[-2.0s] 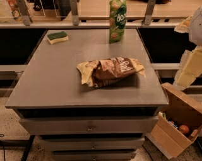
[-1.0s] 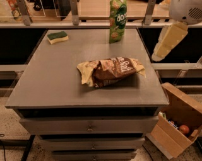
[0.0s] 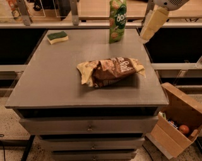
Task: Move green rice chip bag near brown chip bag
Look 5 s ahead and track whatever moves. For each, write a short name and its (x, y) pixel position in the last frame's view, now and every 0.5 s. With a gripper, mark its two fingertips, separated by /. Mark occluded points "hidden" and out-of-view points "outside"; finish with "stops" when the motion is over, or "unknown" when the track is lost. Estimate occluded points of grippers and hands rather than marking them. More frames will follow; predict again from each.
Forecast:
robot gripper with yellow fingers: (142, 42)/(140, 39) (138, 40)/(136, 36) (131, 34)/(130, 30) (123, 27)/(123, 24) (119, 23)/(120, 19) (117, 23)/(118, 19) (112, 21)/(113, 18) (105, 19)/(107, 16) (102, 16)/(106, 13) (100, 14)/(108, 11) (99, 11)/(110, 8)

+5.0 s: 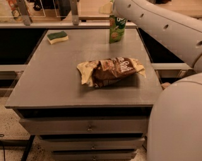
green rice chip bag: (118, 20) (118, 20) (118, 20) (118, 20) (119, 21) (120, 21) (121, 23) (123, 25) (122, 29) (120, 31) (118, 32)
robot gripper with yellow fingers: (99, 11)/(110, 8) (101, 11)/(114, 8) (102, 13)/(117, 9) (111, 14)/(117, 11) (115, 14)/(118, 12) (117, 14)/(120, 13) (119, 15)/(122, 14) (121, 18)/(123, 16) (120, 21)/(122, 19) (118, 25)/(121, 23) (115, 29)/(118, 27)

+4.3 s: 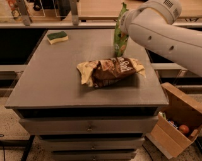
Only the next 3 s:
green rice chip bag: (121, 31) (119, 32) (117, 33) (115, 32) stops
robot gripper with yellow fingers: (119, 23)/(122, 22) (116, 28)/(119, 26) (114, 31)/(117, 28) (110, 31)/(117, 25) (109, 26)/(116, 21) (109, 20)/(116, 16) (110, 14)/(115, 12)

